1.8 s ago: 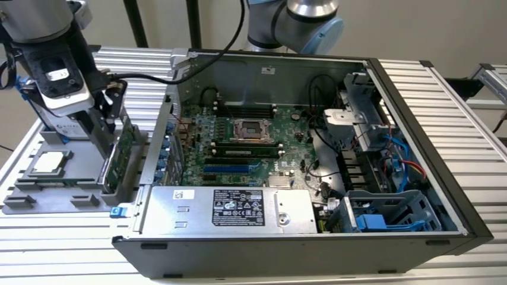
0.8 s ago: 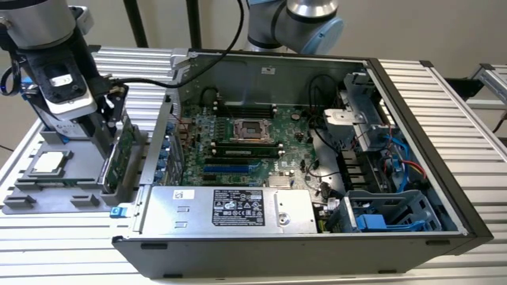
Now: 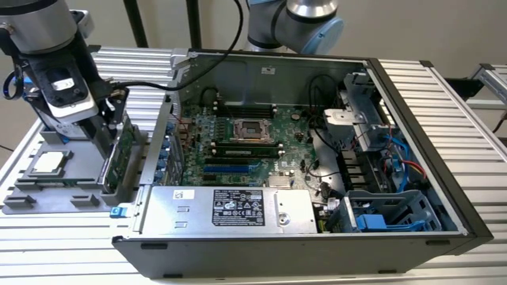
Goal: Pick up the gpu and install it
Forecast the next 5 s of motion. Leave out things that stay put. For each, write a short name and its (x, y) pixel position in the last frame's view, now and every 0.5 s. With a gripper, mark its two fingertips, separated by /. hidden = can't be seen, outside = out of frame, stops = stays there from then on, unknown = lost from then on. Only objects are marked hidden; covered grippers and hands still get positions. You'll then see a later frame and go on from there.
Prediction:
gripper: (126, 132)/(72, 133) (126, 133)/(73, 134) (126, 135)/(73, 135) (127, 136)/(74, 136) (127, 137)/(74, 137) (128, 138)/(75, 139) (128, 139)/(76, 140) (128, 141)/(76, 142) (129, 143)/(78, 144) (130, 145)/(79, 145) (130, 147)/(80, 147)

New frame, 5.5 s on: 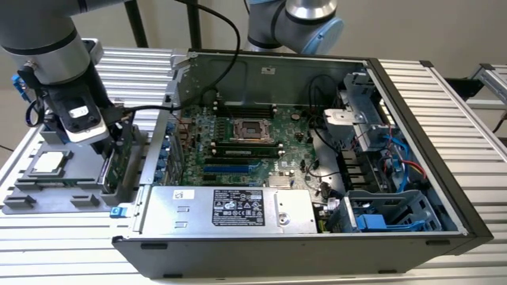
gripper: (132, 148)/(82, 149) (132, 149)/(82, 150) (132, 150)/(83, 151) (133, 151)/(83, 151) (133, 152)/(84, 153) (134, 153)/(85, 154) (134, 154)/(85, 155) (134, 154)/(85, 155) (134, 154)/(86, 155) (113, 159)/(113, 159) (113, 159)/(113, 159)

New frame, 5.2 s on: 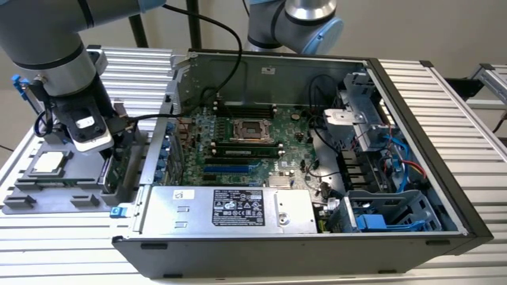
green graphics card: (118, 157) (118, 157) (118, 157) (118, 157) (116, 154) (115, 152) (113, 150) (111, 148) (110, 147) (109, 145) (108, 143)
gripper: (113, 159)/(113, 159) (113, 159)/(113, 159) (113, 159)/(113, 159) (113, 159)/(113, 159) (111, 156)/(111, 156) (110, 153)/(110, 153) (108, 150)/(108, 150) (107, 148)/(107, 148) (106, 146)/(106, 146) (105, 144)/(105, 144) (104, 142)/(104, 142)

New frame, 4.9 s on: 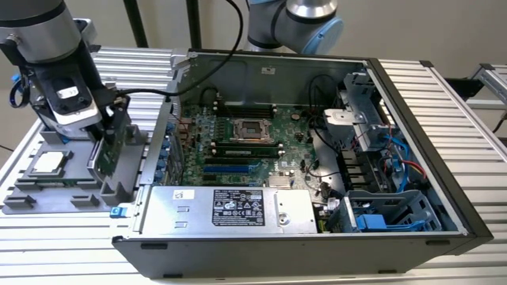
green graphics card: (109, 143) (108, 142) (107, 140) (106, 139) (105, 137) (104, 135) (104, 134) (103, 133) stops
gripper: (104, 142)/(104, 142) (103, 141)/(103, 141) (102, 139)/(102, 139) (101, 137)/(101, 137) (100, 135)/(100, 135) (100, 133)/(100, 133) (99, 132)/(99, 132) (99, 131)/(99, 131) stops

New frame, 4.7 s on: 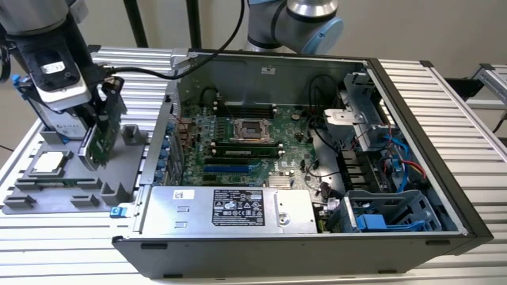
green graphics card: (101, 131) (101, 130) (100, 129) (100, 128) (100, 127) (99, 126) (99, 125) (98, 124) stops
gripper: (97, 129)/(97, 129) (97, 128)/(97, 128) (97, 128)/(97, 128) (96, 127)/(96, 127) (96, 126)/(96, 126) (95, 125)/(95, 125) (95, 124)/(95, 124) (94, 123)/(94, 123) stops

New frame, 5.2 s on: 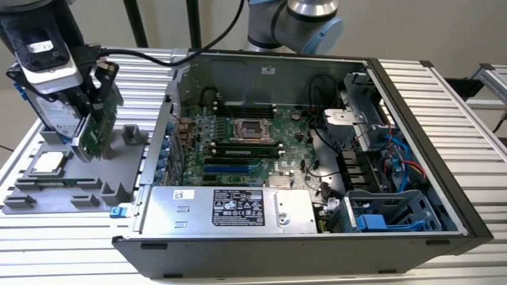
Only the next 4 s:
green graphics card: (97, 120) (96, 119) (95, 118) (94, 116) (93, 114) (92, 112) (91, 110) (90, 108) (89, 106)
gripper: (92, 119)/(92, 119) (91, 118)/(91, 118) (91, 116)/(91, 116) (90, 115)/(90, 115) (89, 113)/(89, 113) (88, 111)/(88, 111) (86, 108)/(86, 108) (85, 106)/(85, 106) (84, 104)/(84, 104)

